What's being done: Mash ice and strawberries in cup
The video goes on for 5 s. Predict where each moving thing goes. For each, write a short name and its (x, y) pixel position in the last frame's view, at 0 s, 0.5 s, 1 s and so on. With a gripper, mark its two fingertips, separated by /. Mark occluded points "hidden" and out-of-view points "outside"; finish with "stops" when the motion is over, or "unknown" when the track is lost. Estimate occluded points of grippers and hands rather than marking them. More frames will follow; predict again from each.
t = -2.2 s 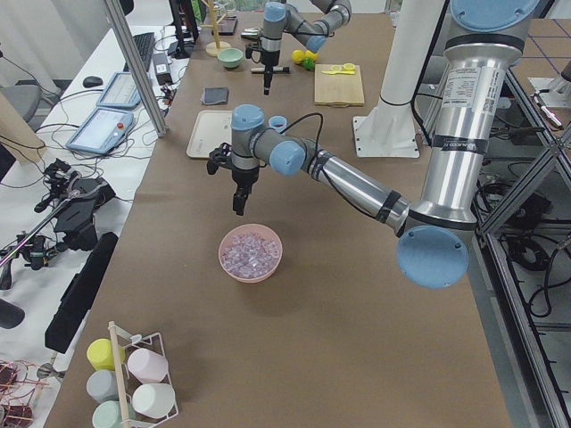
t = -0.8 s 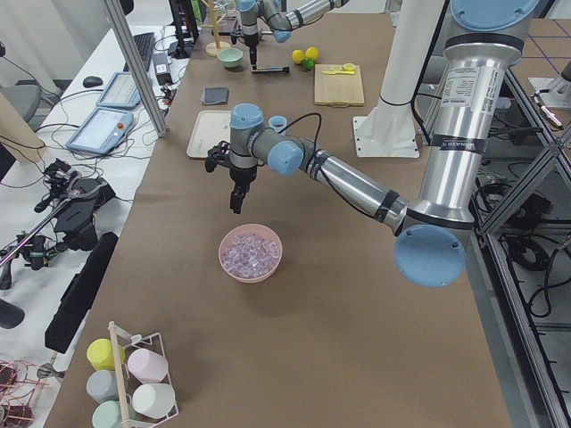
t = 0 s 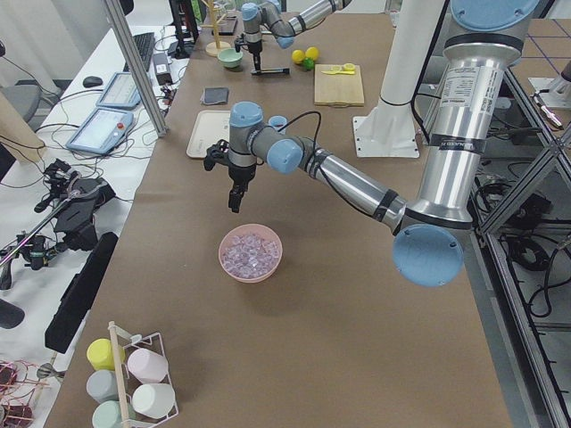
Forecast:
metal muddler with black tip: (270, 70) (267, 66) (263, 61) (262, 60) (265, 70) (269, 80) (269, 88) (265, 96) (268, 103) stops
robot's right gripper: (259, 73)/(259, 68) (253, 66)/(253, 63) (246, 54)/(245, 52) (248, 54)/(245, 52) (249, 59)/(245, 58) (261, 66)/(256, 65) (260, 77)/(256, 76) (259, 84)/(255, 82) (263, 90)/(259, 89) (264, 96)/(260, 95) (264, 97)/(261, 95)

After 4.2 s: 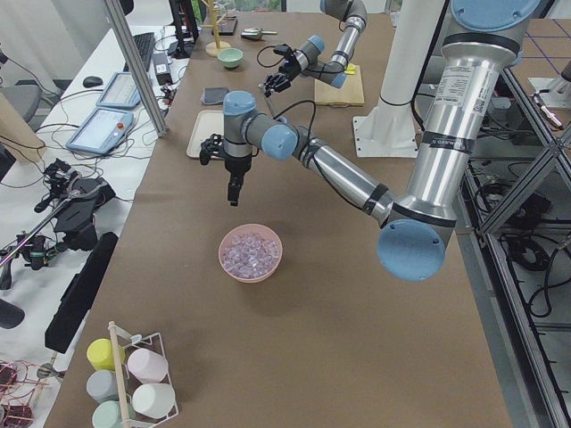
metal muddler with black tip: (269, 107) (268, 104) (267, 101) (267, 101) (268, 103) (268, 103) (268, 103) (267, 93) (265, 80) (263, 66) (266, 67)
robot's right gripper: (263, 93)/(260, 92) (265, 97)/(261, 95) (262, 92)/(258, 91) (260, 86)/(256, 85) (265, 94)/(261, 92) (265, 95)/(262, 94) (262, 91)/(259, 90) (251, 71)/(248, 69) (245, 63)/(243, 61) (248, 64)/(248, 62) (255, 73)/(255, 70)

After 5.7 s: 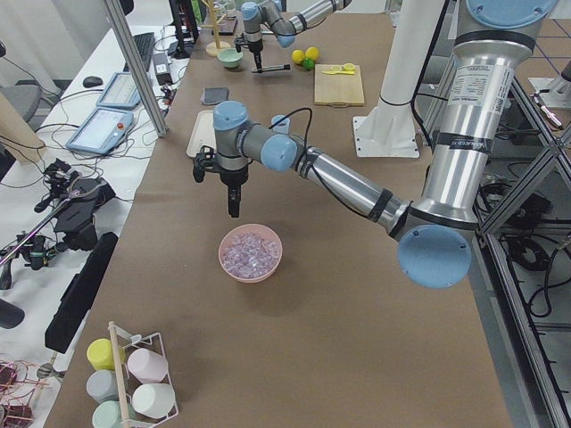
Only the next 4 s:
robot's left gripper: (236, 216)/(238, 194) (232, 224)/(232, 200) (232, 239)/(231, 213) (226, 264)/(224, 236) (224, 274)/(222, 246) (223, 293)/(219, 263) (220, 309)/(214, 278) stops
robot's right gripper: (260, 71)/(260, 68) (259, 69)/(259, 66) (252, 57)/(253, 49) (253, 33)/(254, 25) (260, 6)/outside outside outside stops

